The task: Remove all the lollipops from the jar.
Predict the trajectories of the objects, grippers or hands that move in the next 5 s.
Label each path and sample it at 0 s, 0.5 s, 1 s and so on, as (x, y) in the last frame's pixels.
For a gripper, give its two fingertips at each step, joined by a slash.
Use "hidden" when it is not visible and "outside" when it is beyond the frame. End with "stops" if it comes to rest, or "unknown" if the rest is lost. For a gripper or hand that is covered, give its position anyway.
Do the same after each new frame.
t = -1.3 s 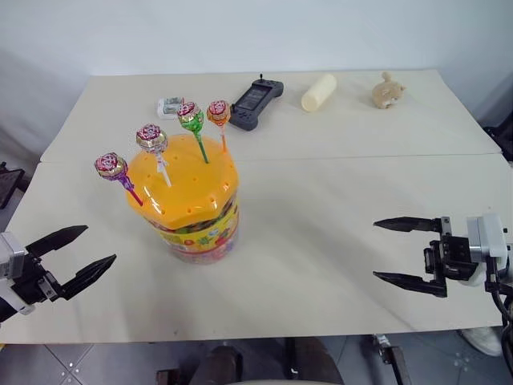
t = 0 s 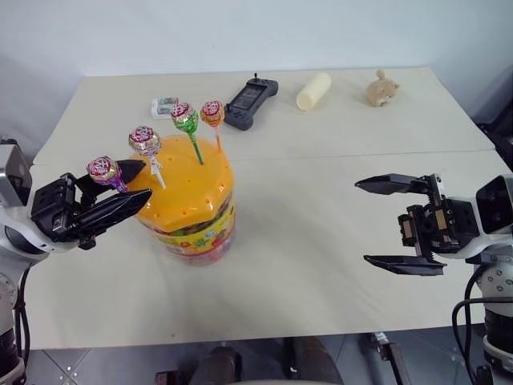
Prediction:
purple lollipop: (113, 180) (60, 154) (9, 243) (17, 300) (44, 276) (72, 253) (78, 246) (75, 248) (77, 246) (79, 245) (74, 248)
white lollipop: (148, 152) (147, 153) (153, 152) (155, 151) (151, 153) (146, 154) (115, 141) (54, 123) (31, 217) (50, 278) (49, 284)
left gripper: (146, 164)/(152, 191) (86, 141)/(90, 147) (21, 215)/(23, 218) (42, 246)/(45, 258) (105, 192)/(109, 221) (167, 138)/(174, 183) (149, 134)/(154, 166) (89, 132)/(92, 140) (54, 223)/(57, 226) (45, 282)/(54, 282) (58, 232)/(67, 245)
right gripper: (354, 184)/(363, 257) (348, 175)/(359, 252) (326, 193)/(345, 266) (330, 197)/(346, 264) (355, 178)/(360, 243) (380, 159)/(375, 222) (378, 158)/(371, 224) (366, 157)/(363, 226) (334, 174)/(338, 236) (309, 184)/(313, 239) (264, 145)/(258, 189)

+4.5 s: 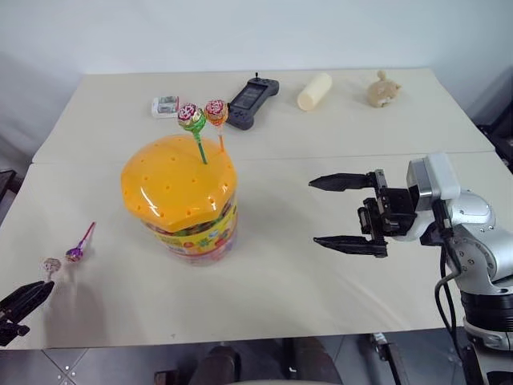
purple lollipop: (79, 245) (74, 248) (69, 252) (71, 251) (72, 250) (71, 251) (77, 248) (72, 250) (70, 252) (73, 250) (74, 251)
white lollipop: (50, 278) (49, 284) (49, 291) (51, 290) (52, 290) (51, 290) (57, 286) (53, 290) (50, 292) (54, 289) (55, 290)
orange lollipop: (217, 121) (210, 122) (204, 124) (247, 80) (319, 78) (385, 209) (388, 181) (385, 181) (383, 181) (387, 182) (392, 180)
green lollipop: (194, 129) (186, 130) (179, 132) (180, 131) (180, 131) (176, 132) (184, 130) (180, 131) (179, 132) (248, 110) (374, 134)
left gripper: (45, 282)/(54, 282) (58, 232)/(67, 245) (71, 182)/(80, 208) (82, 182)/(90, 209) (97, 186)/(103, 215) (111, 192)/(115, 221) (102, 186)/(103, 213) (97, 197)/(102, 223) (94, 201)/(102, 226) (100, 190)/(108, 218) (113, 187)/(118, 219)
right gripper: (309, 184)/(313, 239) (264, 145)/(258, 189) (220, 106)/(203, 140) (245, 73)/(234, 92) (308, 79)/(304, 83) (382, 209)/(380, 212) (414, 200)/(402, 225) (283, 155)/(276, 191) (191, 132)/(188, 161) (234, 116)/(231, 123) (361, 133)/(358, 142)

